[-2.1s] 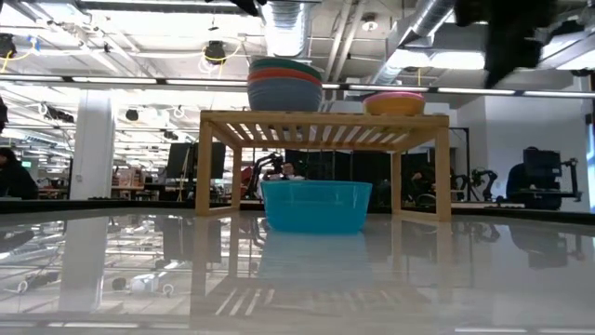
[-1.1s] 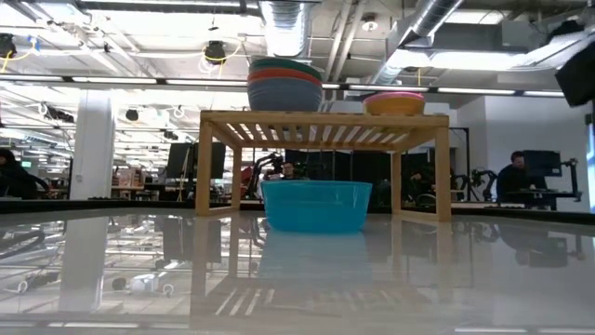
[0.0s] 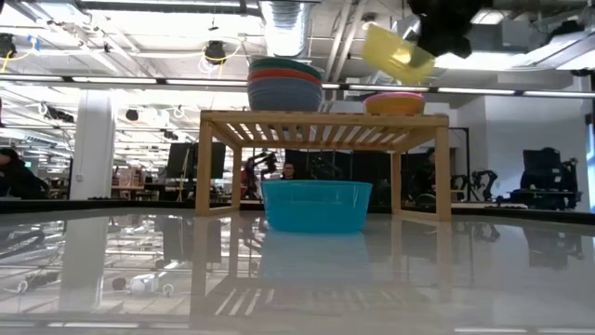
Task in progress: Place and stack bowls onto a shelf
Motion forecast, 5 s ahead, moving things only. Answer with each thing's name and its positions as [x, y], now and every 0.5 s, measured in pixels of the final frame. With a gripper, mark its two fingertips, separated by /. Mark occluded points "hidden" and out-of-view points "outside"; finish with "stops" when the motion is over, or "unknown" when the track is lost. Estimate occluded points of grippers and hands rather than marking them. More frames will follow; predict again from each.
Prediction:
translucent yellow bowl: [398, 55] [398, 83] [398, 97] stops
translucent turquoise bowl: [316, 206] [316, 206] [316, 206] [316, 206] [316, 206] [316, 206] [322, 204] [356, 110] [379, 66] [394, 82] [398, 95]
right gripper: [411, 64]/[416, 67] [410, 84]/[414, 86] [402, 78]/[408, 85] [387, 51]/[395, 65] [368, 89]/[376, 98] [358, 190]/[370, 190] [360, 190]/[371, 192] [378, 104]/[385, 106] [402, 65]/[408, 67] [407, 65]/[417, 70] [401, 51]/[418, 62]

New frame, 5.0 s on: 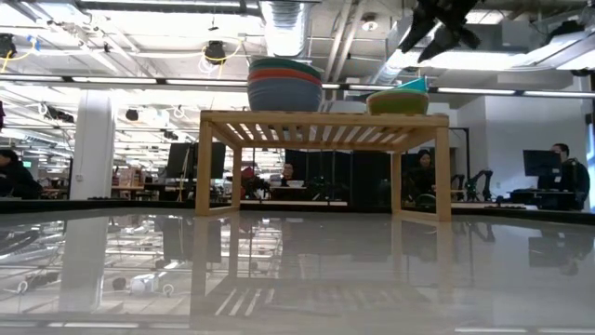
left gripper: outside outside outside [147, 54]/[184, 13] [124, 80]/[163, 35] [121, 96]/[152, 51] [124, 114]/[147, 76] [124, 121]/[144, 87] [124, 124]/[146, 92] [123, 128]/[148, 97] [123, 128]/[149, 98]
right gripper: [401, 51]/[418, 62] [411, 55]/[421, 63] [436, 21]/[435, 16] [486, 49]/[471, 8] [501, 92]/[478, 34] [501, 118]/[482, 62] [502, 126]/[482, 72] [504, 130]/[485, 75] [505, 130]/[488, 73] stops

